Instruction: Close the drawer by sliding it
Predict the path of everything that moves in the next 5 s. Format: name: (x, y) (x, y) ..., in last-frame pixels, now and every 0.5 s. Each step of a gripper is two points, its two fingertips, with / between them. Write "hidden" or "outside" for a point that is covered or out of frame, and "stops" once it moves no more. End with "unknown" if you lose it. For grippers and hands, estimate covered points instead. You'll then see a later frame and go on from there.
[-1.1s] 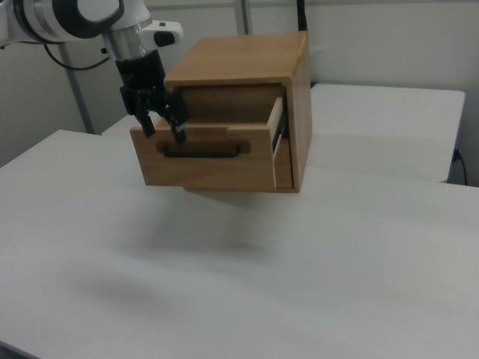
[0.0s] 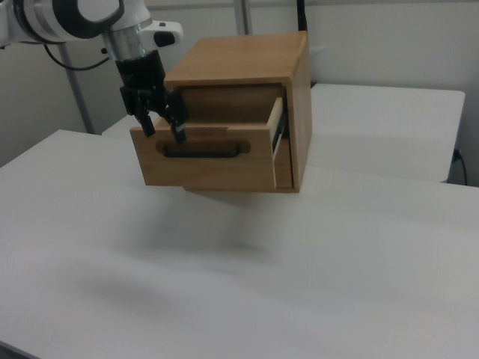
wooden drawer with black handle: (217, 136) (217, 136) (217, 136) (217, 136) (220, 130) (225, 118) (230, 107) (233, 100) (234, 98) stops
robot gripper: (150, 135)/(181, 141) (153, 141)/(186, 145) (156, 147)/(190, 148) (178, 161)/(192, 162) (194, 160)/(199, 161) (204, 148)/(209, 149) (215, 135)/(219, 136) (220, 128)/(224, 129) (220, 125)/(223, 126) (219, 123)/(223, 124) (176, 135)/(180, 136)

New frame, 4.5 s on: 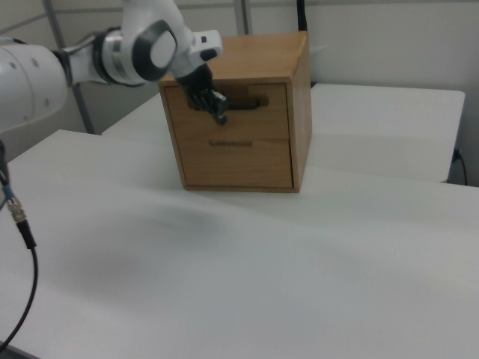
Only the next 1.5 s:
robot gripper: (219, 123)/(223, 123) (174, 135)/(178, 136) (139, 144)/(148, 147) (140, 141)/(165, 151)

